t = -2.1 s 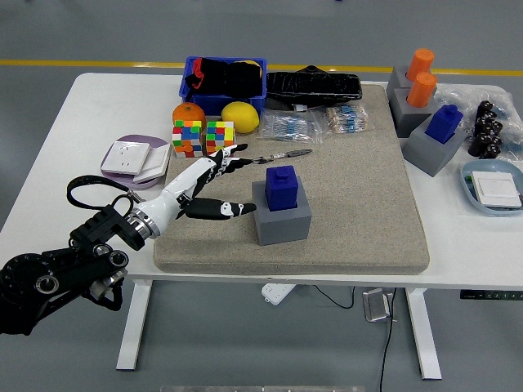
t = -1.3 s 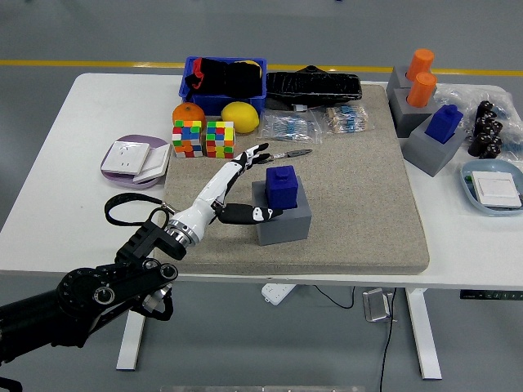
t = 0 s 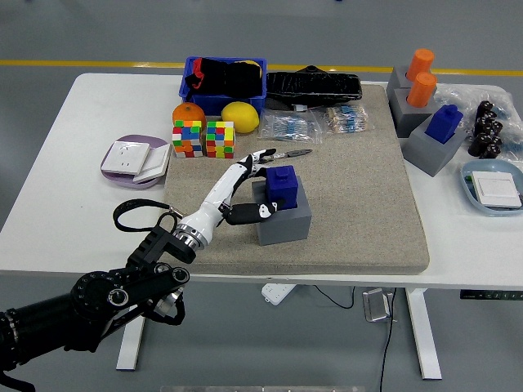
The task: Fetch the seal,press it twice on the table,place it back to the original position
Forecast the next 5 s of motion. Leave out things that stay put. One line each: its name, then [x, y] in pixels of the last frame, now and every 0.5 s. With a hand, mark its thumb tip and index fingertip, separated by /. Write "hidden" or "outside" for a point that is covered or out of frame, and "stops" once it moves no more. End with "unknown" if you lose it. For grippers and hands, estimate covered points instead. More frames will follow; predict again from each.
dark blue square seal: [281, 188] [284, 189] [280, 172] [256, 152] [217, 163] [202, 185] [222, 158] [268, 160] [289, 177] [285, 181] [284, 185]
black and white robot hand: [284, 202]/[275, 151] [286, 203]/[281, 154] [283, 184]/[271, 134] [261, 163]/[245, 116] [221, 173]/[203, 132] [208, 197]/[194, 160] [228, 171]/[213, 129] [273, 176]/[265, 126] [293, 194]/[289, 143] [289, 197]/[286, 148] [288, 200]/[285, 151]

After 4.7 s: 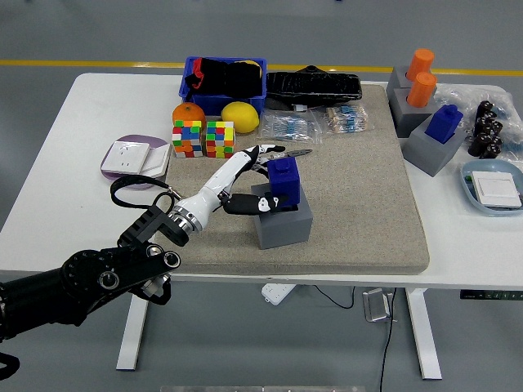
dark blue square seal: [284, 182] [284, 187] [282, 188] [281, 187] [282, 189] [279, 187] [275, 189] [279, 189] stops
black and white robot hand: [288, 198]/[284, 149] [288, 202]/[286, 153] [285, 204]/[284, 155] [284, 203]/[284, 154] [285, 205]/[287, 156] [282, 202]/[283, 152] [278, 205]/[284, 155] [279, 211]/[283, 157] [281, 215]/[281, 157] [286, 209]/[276, 147] [272, 174]/[254, 116]

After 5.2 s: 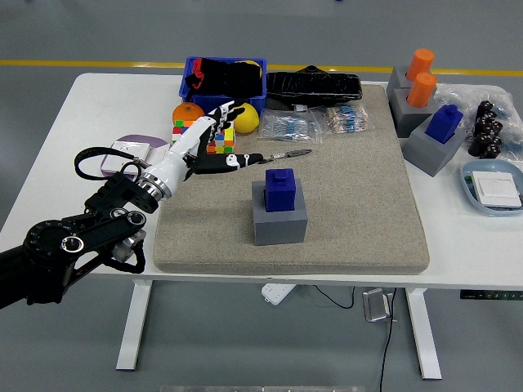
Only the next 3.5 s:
black and white robot hand: [262, 158]/[241, 102] [174, 100]/[140, 54] [136, 96]/[96, 54] [123, 95]/[83, 56] [124, 95]/[85, 56] [123, 93]/[84, 54] [125, 93]/[87, 53] [127, 93]/[90, 53]

